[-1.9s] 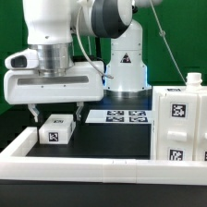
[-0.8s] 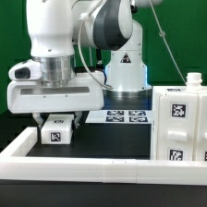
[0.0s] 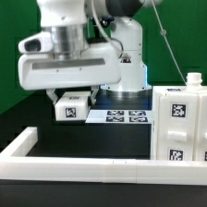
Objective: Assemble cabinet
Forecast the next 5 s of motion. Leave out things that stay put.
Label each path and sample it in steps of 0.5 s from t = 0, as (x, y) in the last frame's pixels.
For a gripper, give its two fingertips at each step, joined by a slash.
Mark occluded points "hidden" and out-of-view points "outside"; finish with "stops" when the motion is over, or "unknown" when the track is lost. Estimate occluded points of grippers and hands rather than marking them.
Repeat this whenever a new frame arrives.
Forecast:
white rectangular cabinet top: (73, 106) (91, 89) (110, 71) (143, 52) (177, 44) (185, 54) (193, 65) (194, 70) (193, 74) stops
robot gripper: (58, 108)/(90, 105) (75, 90)/(109, 88) (92, 72)/(129, 70) (122, 53)/(161, 52) (153, 47)/(195, 46) (164, 58)/(201, 57) (175, 69)/(205, 69) (175, 74)/(205, 75) (172, 79)/(205, 79) (171, 80)/(205, 81) (174, 80)/(205, 80)

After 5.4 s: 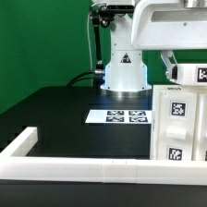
white rectangular cabinet top: (194, 74) (193, 75) (192, 75) (191, 75) (189, 75) stops
robot gripper: (176, 79)/(205, 80) (175, 80)/(205, 80) (173, 79)/(205, 81) (179, 79)/(204, 82) (185, 78)/(201, 83) (187, 74)/(201, 79) (185, 65)/(205, 67) (180, 60)/(205, 60) (178, 61)/(205, 60) (185, 63)/(205, 62) (190, 64)/(203, 62)

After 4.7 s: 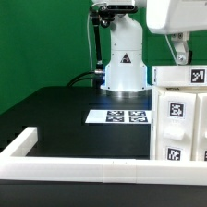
robot gripper: (188, 64)/(205, 62) (192, 64)/(201, 62) (193, 68)/(198, 65) (194, 73)/(195, 69) (191, 76)/(195, 72) (183, 77)/(201, 72) (176, 79)/(205, 71) (176, 75)/(205, 74) (176, 72)/(205, 76) (178, 71)/(205, 77) (183, 73)/(203, 75)

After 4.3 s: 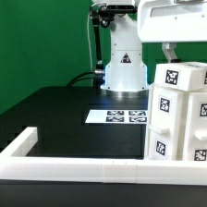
robot gripper: (177, 71)/(205, 77) (181, 72)/(204, 75) (186, 74)/(201, 73) (191, 75)/(198, 71) (191, 69)/(202, 66) (190, 62)/(205, 61) (183, 63)/(205, 61) (180, 65)/(205, 61) (179, 67)/(205, 61) (186, 68)/(205, 62) (184, 78)/(202, 70)

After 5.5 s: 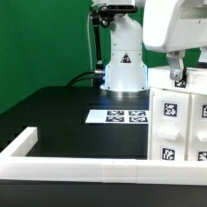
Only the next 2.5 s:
white rectangular cabinet top: (184, 80) (187, 80) (187, 80) (187, 81) (188, 81) (190, 81)
robot gripper: (181, 81)/(202, 74) (173, 79)/(205, 74) (176, 78)/(205, 76) (180, 77)/(205, 78) (185, 76)/(203, 80) (192, 76)/(198, 80)

